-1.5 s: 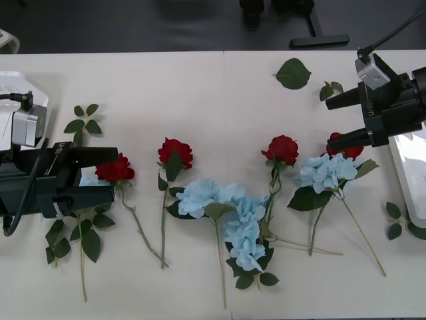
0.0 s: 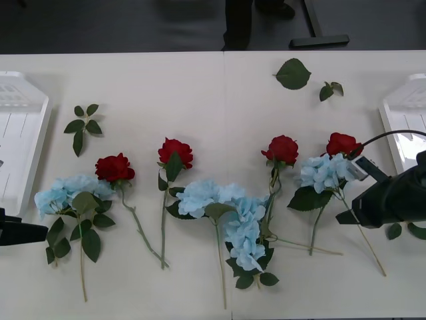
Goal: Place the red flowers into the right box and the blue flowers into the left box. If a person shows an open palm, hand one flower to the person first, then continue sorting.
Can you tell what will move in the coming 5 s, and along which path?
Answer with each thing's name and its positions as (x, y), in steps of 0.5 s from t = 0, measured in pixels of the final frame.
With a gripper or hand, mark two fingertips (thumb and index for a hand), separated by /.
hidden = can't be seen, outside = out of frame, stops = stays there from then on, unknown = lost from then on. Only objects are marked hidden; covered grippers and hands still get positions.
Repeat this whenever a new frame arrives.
blue hydrangea flower: (335, 190) (330, 192) (326, 193) (330, 181) hidden hidden hidden hidden hidden hidden hidden
hand on the left: outside outside outside (185, 42)/(208, 64) (190, 26)/(208, 42) (195, 11)/(208, 20) outside outside outside outside outside
hand on the right: outside outside outside (322, 6)/(319, 11) (318, 10)/(316, 15) (314, 13)/(312, 18) (309, 17)/(308, 22) (317, 15)/(315, 20) outside outside outside
robot's left gripper: (44, 234)/(20, 226) (57, 248)/(23, 240) (72, 241)/(37, 232) (85, 236)/(52, 229) (87, 234)/(54, 225) (87, 233)/(54, 225) (87, 233)/(54, 225) (87, 233)/(54, 225) (87, 233)/(54, 225) (86, 233)/(53, 225) (86, 229)/(53, 222)
robot's right gripper: (339, 219)/(363, 200) (325, 213)/(341, 203) (334, 207)/(335, 207) (356, 163)/(357, 163) (325, 42)/(325, 42) outside outside outside outside (264, 138)/(292, 138) (311, 155)/(346, 164)

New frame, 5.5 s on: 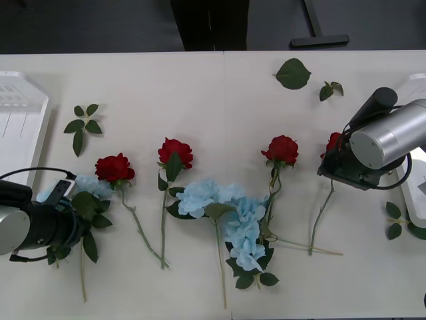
blue hydrangea flower: (76, 209) (79, 208) (65, 187) (20, 151) hidden (2, 104) (3, 120) (3, 127) stops
red rose: (337, 171) (337, 171) (337, 180) (370, 135) hidden hidden hidden hidden hidden hidden hidden
robot's left gripper: (85, 230)/(67, 225) (77, 226)/(76, 226) (61, 204)/(61, 204) outside outside outside outside (52, 158)/(17, 167) (107, 183)/(69, 187) (135, 189)/(100, 192) (144, 191)/(111, 193)
robot's right gripper: (321, 173)/(353, 184) (318, 182)/(337, 188) (331, 182)/(332, 182) (407, 115)/(408, 115) outside outside (419, 139)/outside (326, 131)/(360, 127) (286, 169)/(321, 171) (262, 176)/(298, 181) (264, 178)/(298, 184)

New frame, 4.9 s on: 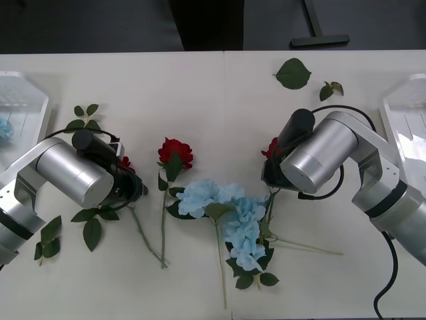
red rose: (278, 171) (278, 171) (309, 151) (341, 131) (379, 103) (368, 58) (318, 21) hidden hidden hidden hidden
red rose: (124, 191) (124, 191) (109, 183) (95, 175) (76, 163) (73, 160) stops
green five-leaf sprig: (95, 215) (100, 213) (91, 207) (81, 202) (68, 195) (65, 192) stops
blue hydrangea flower: (257, 235) (257, 235) (255, 232) (253, 229) stops
dark green leaf sprig: (252, 272) (252, 272) (249, 269) (246, 265) stops
hand on the left: outside outside outside outside (182, 32)/(207, 58) (181, 57)/(206, 85) (206, 51)/(229, 75) (256, 0)/(266, 2) outside outside outside
robot's left gripper: (144, 191)/(110, 193) (131, 191)/(118, 191) (123, 187)/(123, 187) (115, 178)/(115, 178) (77, 157)/(77, 157) stops
robot's right gripper: (264, 177)/(299, 184) (261, 180)/(286, 186) (274, 182)/(275, 182) (308, 158)/(309, 158) (412, 109)/(413, 109) (411, 102)/(411, 102) outside outside outside outside outside

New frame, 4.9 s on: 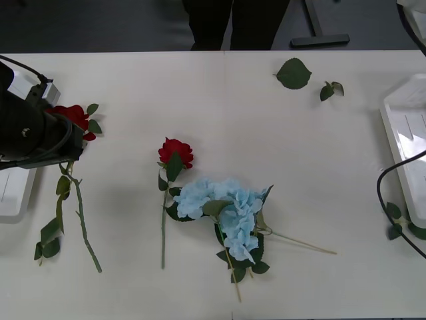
red rose: (71, 159) (71, 159) (71, 159) (123, 121) (175, 83) (229, 52) (261, 47) (267, 43) (264, 42) (263, 42) (272, 47)
green five-leaf sprig: (63, 191) (63, 191) (63, 191) (117, 155) (172, 119) (226, 92) (255, 87) (261, 83) (261, 82) (277, 102) (294, 125)
robot's left gripper: (74, 156)/(74, 156) (74, 156)/(74, 156) (74, 157)/(74, 157) (95, 125)/(95, 125) (178, 81)/(178, 81) (232, 46)/(232, 46) (268, 34)/(268, 34) (270, 27)/(269, 27) (268, 26)/(268, 26) (274, 24)/(258, 27) (288, 18)/(239, 30)
robot's right gripper: outside (301, 114)/(315, 85) (320, 208)/(318, 162) (311, 251)/(311, 207) (292, 248)/(305, 211) (291, 248)/(305, 211) (310, 193)/(324, 158) (270, 150)/(286, 121) (271, 144)/(273, 140) (271, 143)/(271, 142) (277, 144)/(277, 143)

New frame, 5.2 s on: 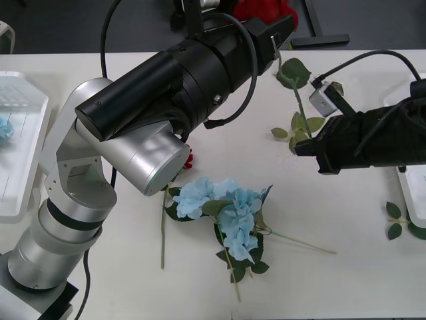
red rose: (277, 49) (383, 75) hidden hidden hidden (419, 119) stops
red rose with leaves: (172, 179) (172, 179) (172, 179) (172, 179) (172, 179) (172, 179) (172, 178) (171, 178) (186, 138) (205, 88) (230, 40)
robot's left gripper: (288, 18)/(238, 30) (284, 19)/(235, 30) (234, 99)/(195, 111) (167, 177)/(131, 162) (152, 184)/(120, 170) (178, 184)/(148, 169) (186, 180)/(157, 166) (176, 177)/(168, 173) (175, 163)/(174, 163) (191, 99)/(191, 99) (232, 31)/(232, 31)
robot's right gripper: (296, 148)/(296, 148) (381, 162)/(381, 162) outside outside outside outside (363, 165)/(385, 141) (318, 214)/(329, 176) (309, 238)/(321, 201) (295, 253)/(308, 217) (289, 250)/(304, 215)

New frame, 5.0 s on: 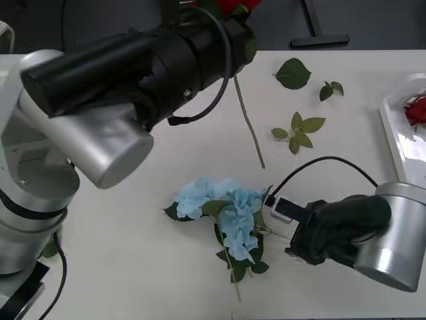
red rose with leaves: (230, 40) (282, 44) (296, 47) stops
robot's left gripper: (232, 31)/(232, 31) (291, 39)/(290, 39) (298, 40)/(297, 40) (297, 38)/(296, 38) stops
robot's right gripper: (289, 250)/(304, 215) (326, 189)/(342, 160) (327, 170)/(336, 144) (316, 153)/(320, 144) (316, 151)/(316, 151) (316, 151)/(316, 151) (316, 151)/(316, 151) (317, 148)/(317, 148) (311, 144)/(315, 137) (299, 152)/(308, 137) (293, 147)/(294, 146)

